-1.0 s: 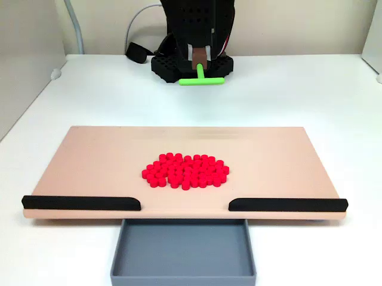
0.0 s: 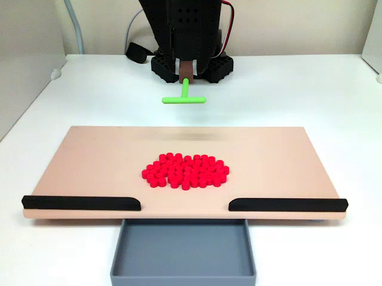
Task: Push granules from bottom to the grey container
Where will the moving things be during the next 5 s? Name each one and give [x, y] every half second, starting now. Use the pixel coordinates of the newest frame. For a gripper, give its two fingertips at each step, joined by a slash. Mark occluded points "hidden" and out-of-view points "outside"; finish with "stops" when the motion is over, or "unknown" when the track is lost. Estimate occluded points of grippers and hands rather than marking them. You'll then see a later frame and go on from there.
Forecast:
green T-shaped pusher with brown handle: [185, 85] [183, 85] [181, 85] [183, 85] [182, 85] [178, 90] [178, 98] [179, 107] [180, 115] [177, 124] [176, 128]
black robot gripper: [178, 73]/[195, 74] [175, 73]/[193, 74] [173, 73]/[191, 74] [174, 73]/[191, 74] [173, 73]/[190, 74] [169, 78]/[186, 78] [169, 86]/[186, 86] [170, 95]/[188, 95] [171, 105]/[188, 104] [168, 113]/[186, 113] [168, 117]/[186, 117]

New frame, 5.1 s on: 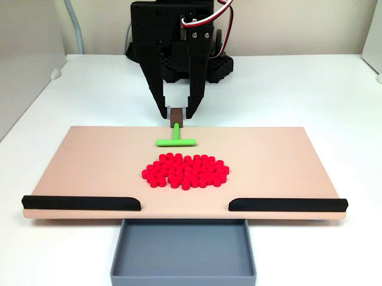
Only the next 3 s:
green T-shaped pusher with brown handle: [176, 129] [176, 134] [177, 140] [177, 146] [177, 153] [180, 129] [183, 69]
pile of red granules: [186, 171] [186, 172] [186, 174] [186, 176] [186, 181] stops
black robot gripper: [168, 117]/[186, 117] [167, 123]/[186, 123] [167, 128]/[186, 128] [166, 134]/[186, 134] [166, 140]/[187, 140] [169, 117]/[189, 117] [173, 58]/[192, 58]

